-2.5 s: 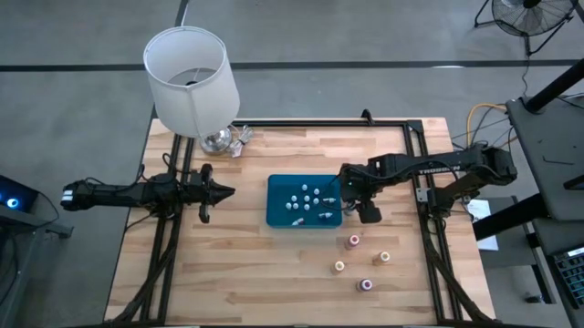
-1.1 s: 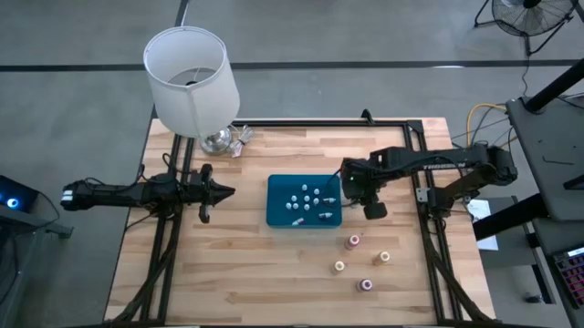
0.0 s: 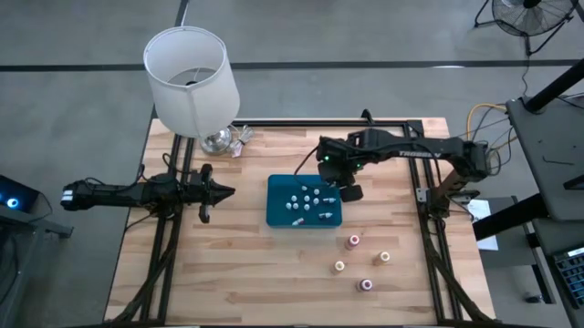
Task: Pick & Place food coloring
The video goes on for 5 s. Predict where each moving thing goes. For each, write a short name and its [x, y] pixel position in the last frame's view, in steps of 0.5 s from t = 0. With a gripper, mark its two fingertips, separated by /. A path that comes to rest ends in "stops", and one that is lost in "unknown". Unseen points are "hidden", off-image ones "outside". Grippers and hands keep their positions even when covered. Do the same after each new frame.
robot's right gripper: [334, 182]/[332, 176] [333, 184]/[331, 179] [332, 187]/[331, 182] [333, 187]/[331, 181] [332, 187]/[329, 179] [331, 185]/[329, 175] [339, 183]/[336, 172] [343, 204]/[340, 192] [350, 227]/[345, 215] [360, 244]/[354, 232] [360, 248]/[353, 237]

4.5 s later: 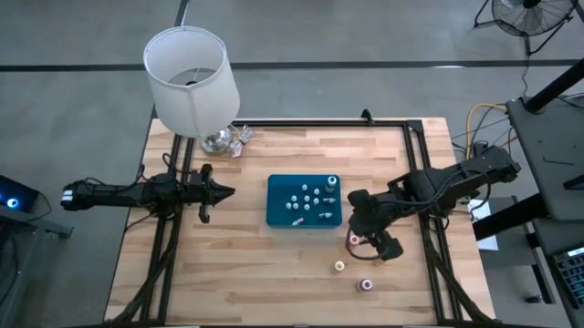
pink food coloring bottle: [352, 242] [352, 242] [352, 242] [352, 242] [352, 242] [352, 242] [352, 242] [351, 239] [343, 226] [336, 207] [325, 195]
robot's right gripper: [360, 244]/[354, 232] [360, 248]/[353, 237] [362, 243]/[356, 232] [361, 245]/[353, 231] [359, 248]/[350, 233] [357, 248]/[349, 235] [356, 245]/[352, 240] [356, 243]/[352, 238] [348, 226]/[345, 220] [344, 208]/[341, 202] [333, 194]/[330, 188]

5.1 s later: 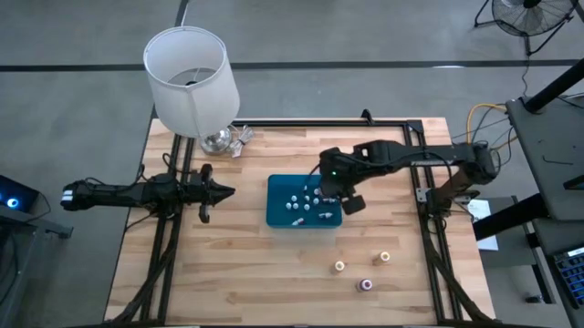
pink food coloring bottle: [323, 192] [318, 183] stops
robot's right gripper: [330, 192]/[327, 186] [322, 178]/[320, 172] [319, 180]/[317, 174] stops

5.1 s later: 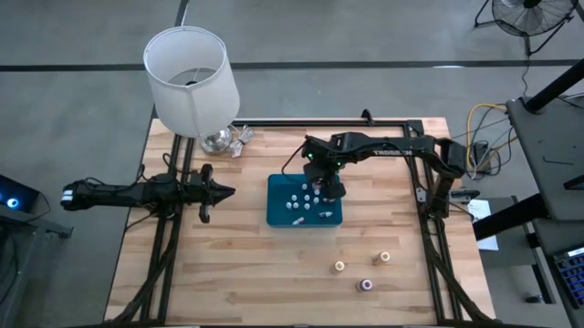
robot's right gripper: [319, 184]/[316, 175] [320, 179]/[317, 170] [336, 195]/[332, 185] [353, 218]/[348, 207] [369, 245]/[361, 235] [393, 252]/[384, 243] [409, 249]/[400, 240] [402, 243]/[394, 235] [395, 247]/[388, 239] [394, 255]/[387, 246] [393, 255]/[385, 245]

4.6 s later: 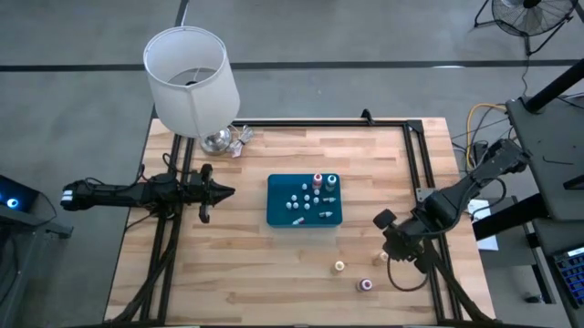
orange food coloring bottle: [381, 259] [381, 259] [381, 259] [381, 259] [381, 259] [381, 259] [380, 256] [379, 251] [375, 243] [366, 230] [347, 215]
robot's right gripper: [395, 257]/[387, 249] [393, 256]/[384, 245] [391, 262]/[379, 251] [390, 263]/[378, 251] [388, 262]/[378, 252] [385, 260]/[380, 255] [389, 260]/[384, 255] [389, 256]/[384, 250] [383, 243]/[378, 236] [374, 230]/[370, 223] [350, 215]/[346, 208]

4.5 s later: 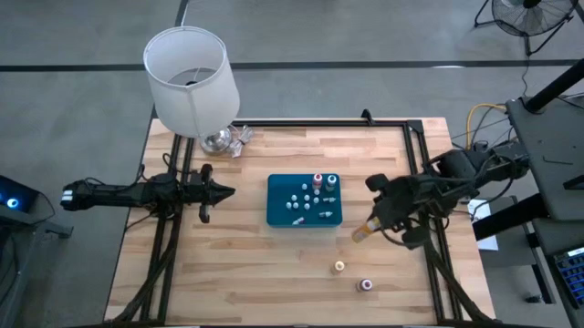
orange food coloring bottle: [366, 230] [347, 215] [328, 201] [308, 187] [304, 183] [299, 179] [311, 187] [323, 195] [332, 202] stops
robot's right gripper: [374, 230]/[370, 223] [350, 215]/[346, 208] [330, 210]/[327, 203] [314, 188]/[313, 181] [310, 174]/[309, 168] [304, 177]/[302, 171] [305, 181]/[303, 175] [329, 197]/[326, 191] [338, 203]/[335, 197] stops

